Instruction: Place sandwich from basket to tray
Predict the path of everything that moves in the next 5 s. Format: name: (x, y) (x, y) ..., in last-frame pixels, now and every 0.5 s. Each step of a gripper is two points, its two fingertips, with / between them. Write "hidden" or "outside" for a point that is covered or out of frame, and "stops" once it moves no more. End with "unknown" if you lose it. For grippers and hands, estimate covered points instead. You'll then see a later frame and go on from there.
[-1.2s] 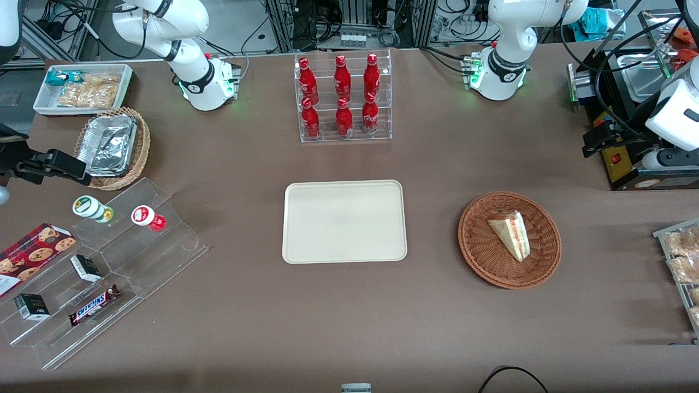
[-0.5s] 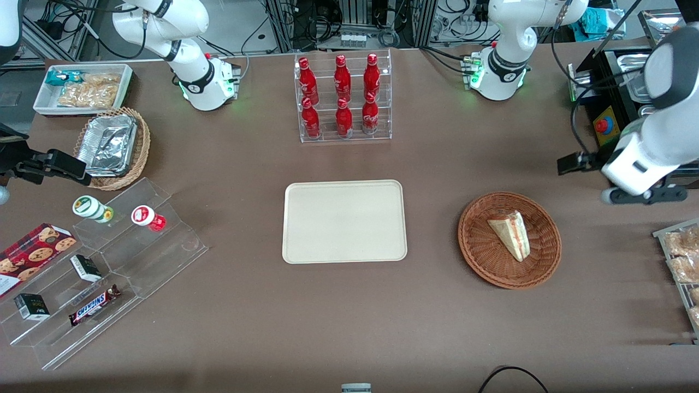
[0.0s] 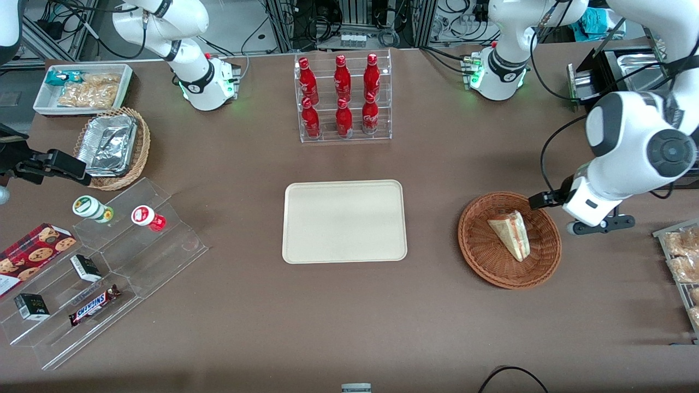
wedge sandwich: (511, 234) (511, 234) (511, 234) (512, 233) (505, 231) (457, 228) (400, 229) (361, 222) (346, 217) stops
gripper: (533, 207)/(567, 201) (509, 225)/(535, 211) (501, 232)/(525, 217) (505, 230)/(515, 224) (509, 220)/(513, 218) (458, 213)/(463, 212) (391, 212)/(395, 211) (356, 208)/(360, 208) (345, 203)/(349, 203) (334, 206)/(352, 204) (354, 199)/(385, 192)

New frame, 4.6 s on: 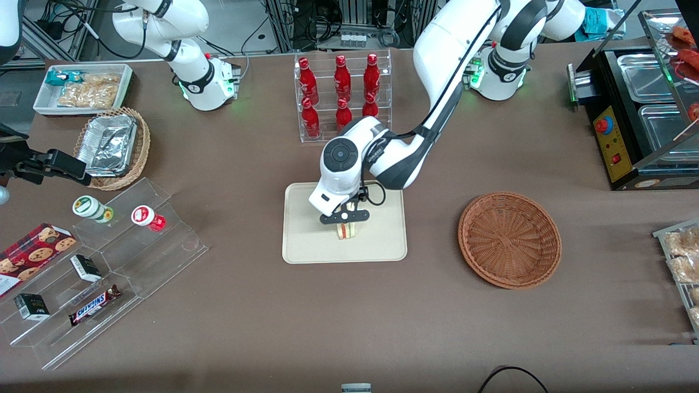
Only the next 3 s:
gripper: (331, 206)/(354, 203) (366, 200)/(397, 191) (424, 205)/(457, 195) (470, 186)/(505, 180) (518, 166)/(556, 163) (555, 156)/(596, 156) unknown

